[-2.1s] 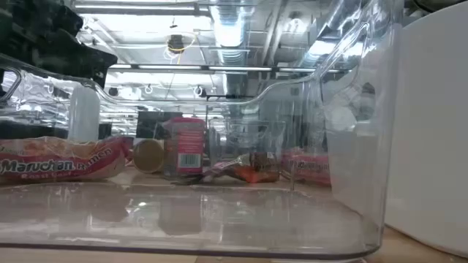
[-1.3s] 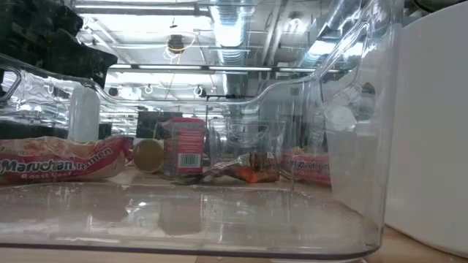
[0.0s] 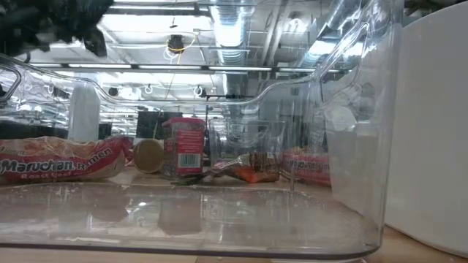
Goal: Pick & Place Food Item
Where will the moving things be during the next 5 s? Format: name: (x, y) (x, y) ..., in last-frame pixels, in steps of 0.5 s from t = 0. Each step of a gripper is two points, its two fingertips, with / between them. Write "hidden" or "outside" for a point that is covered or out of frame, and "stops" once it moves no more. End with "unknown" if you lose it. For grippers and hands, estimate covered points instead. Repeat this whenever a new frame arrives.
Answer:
robot's left gripper: outside outside outside (144, 4)/outside (156, 23)/(162, 21) (156, 25)/(163, 23) (156, 25)/(162, 23) (156, 26)/(162, 24) (156, 29)/(162, 27) (156, 30)/(162, 28) (156, 23)/(162, 20)
robot's right gripper: (367, 76)/(363, 81) (375, 1)/(372, 11) outside (375, 39)/(382, 45) (364, 97)/(372, 101) (371, 140)/(380, 143) (378, 147)/(386, 148) (380, 155)/(388, 157) (383, 156)/(383, 156) (361, 121)/(361, 121) (300, 74)/(300, 74)

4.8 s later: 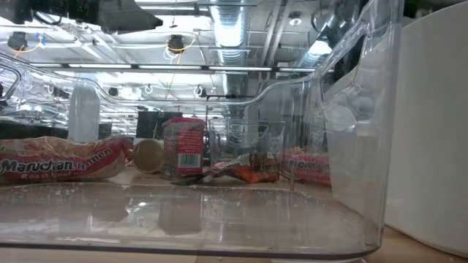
blue food packet: hidden (262, 102) (253, 110) (246, 126) (245, 145) (245, 148) (245, 150) stops
robot's left gripper: (156, 26)/(162, 23) (150, 29)/(158, 24) (149, 35)/(157, 28) (148, 41)/(157, 35) (148, 41)/(157, 35) (148, 41)/(157, 35) (148, 41)/(157, 35) (148, 40)/(157, 34) (148, 42)/(157, 42) (147, 19)/(156, 19) (142, 73)/(148, 78)
robot's right gripper: (326, 89)/(326, 89) (269, 80)/(269, 80) (251, 102)/(251, 102) (246, 112)/(246, 112) (242, 132)/(242, 132) (242, 135)/(242, 135) (238, 130)/(243, 132) (238, 108)/(244, 110) (293, 89)/(297, 90) (328, 53)/(330, 56) (332, 51)/(334, 55)

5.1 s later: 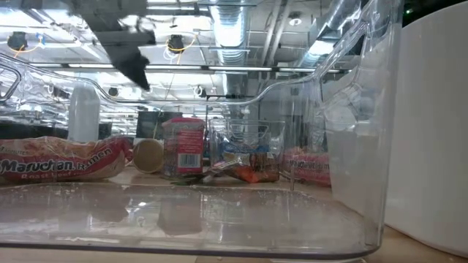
red ramen packet: (129, 155) (129, 155) (129, 155) (129, 155) (129, 155) (129, 155) (129, 155) (129, 155) (129, 155) (135, 148) (161, 116)
robot's left gripper: (144, 88)/(148, 92) (136, 125)/(138, 127) (131, 140)/(130, 141) (127, 149)/(127, 152) (128, 148)/(128, 149) (133, 140)/(133, 141) (128, 149)/(129, 151) (128, 152)/(128, 154) (130, 153)/(130, 153) (133, 146)/(133, 146) (159, 107)/(159, 107)

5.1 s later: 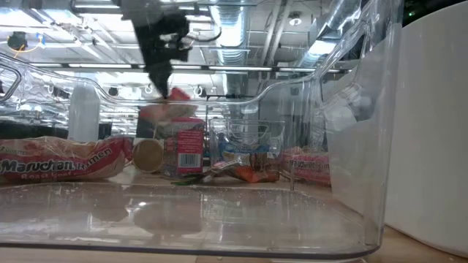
red ramen packet: (167, 108) (212, 102) (235, 123) (242, 137) (244, 140) stops
robot's left gripper: (167, 100)/(167, 100) (209, 94)/(209, 94) (232, 114)/(232, 114) (236, 132)/(236, 132) (245, 131)/(246, 132) (244, 134)/(247, 136) (243, 125)/(246, 127) (228, 78)/(231, 79) (188, 62)/(189, 60) (153, 69)/(153, 65) (156, 67)/(156, 64)
robot's right gripper: (335, 56)/(336, 60) (335, 57)/(337, 61) (335, 58)/(337, 62) (336, 58)/(337, 62) (336, 60)/(338, 63) (337, 61)/(338, 64) (337, 61)/(338, 64) (339, 61)/(341, 64) (345, 55)/(346, 59) stops

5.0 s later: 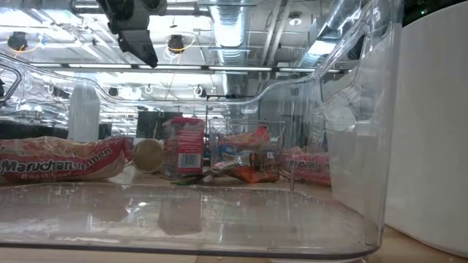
iridescent metal spoon: hidden hidden hidden hidden hidden hidden hidden hidden hidden (128, 139) (140, 121)
robot's left gripper: (156, 67)/(156, 64) (156, 69)/(157, 67) (135, 113)/(138, 112) (123, 139)/(126, 137) (120, 159)/(123, 157) (122, 168)/(125, 166) (125, 165)/(128, 162) (127, 163)/(128, 163) (134, 152)/(134, 152) (148, 123)/(148, 123) (159, 109)/(159, 109)

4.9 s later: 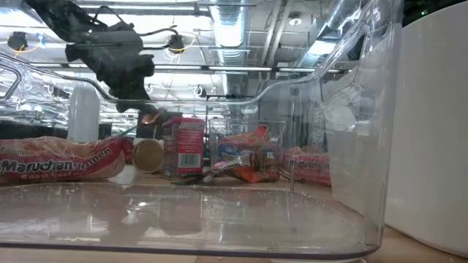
iridescent metal spoon: (135, 127) (159, 97) (205, 58) (238, 59) (258, 63) (259, 61) (261, 60) (267, 60) (273, 61) (294, 49) hidden
robot's left gripper: (156, 113)/(156, 113) (179, 75)/(179, 75) (204, 31)/(204, 31) (225, 30)/(225, 30) (244, 32)/(244, 32) (244, 28)/(244, 28) (244, 28)/(244, 28) (244, 26)/(244, 26) (231, 39)/(235, 37) (198, 41)/(203, 39) (170, 56)/(175, 52)
robot's right gripper: (345, 57)/(347, 61) (345, 57)/(347, 60) (331, 58)/(332, 61) (296, 58)/(296, 62) (273, 57)/(273, 62) (257, 64)/(257, 69) (255, 62)/(254, 67) (254, 65)/(254, 65) (264, 67)/(264, 67) (295, 67)/(295, 67) (368, 16)/(368, 16)

